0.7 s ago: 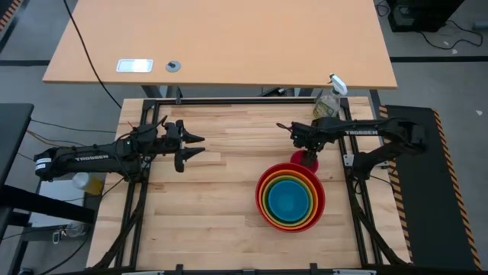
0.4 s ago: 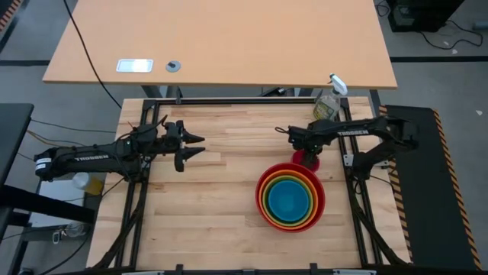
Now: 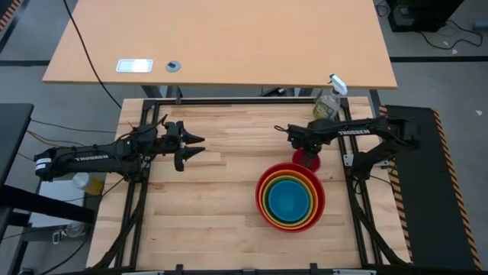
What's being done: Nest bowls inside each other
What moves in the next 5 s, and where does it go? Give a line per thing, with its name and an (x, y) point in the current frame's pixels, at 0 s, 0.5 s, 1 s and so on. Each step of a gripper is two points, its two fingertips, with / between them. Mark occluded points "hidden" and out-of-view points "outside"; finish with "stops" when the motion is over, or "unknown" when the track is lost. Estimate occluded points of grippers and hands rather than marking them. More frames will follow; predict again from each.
small pink bowl: (307, 161) (299, 150) (292, 165) (288, 197) (287, 204) stops
robot's left gripper: (204, 140)/(204, 148) (204, 140)/(204, 148) (205, 151)/(204, 160) (200, 147)/(199, 158) (188, 148)/(186, 158) (182, 151)/(180, 161) (182, 151)/(180, 161) (183, 150)/(182, 160) (183, 150)/(182, 159) (183, 145)/(183, 154) (183, 145)/(183, 154)
robot's right gripper: (310, 153)/(311, 152) (312, 136)/(312, 136) (296, 152)/(296, 151) (290, 187)/(291, 186) (287, 189)/(290, 181) (284, 168)/(286, 161) (297, 155)/(298, 150) (307, 149)/(308, 145) (308, 145)/(309, 141) stops

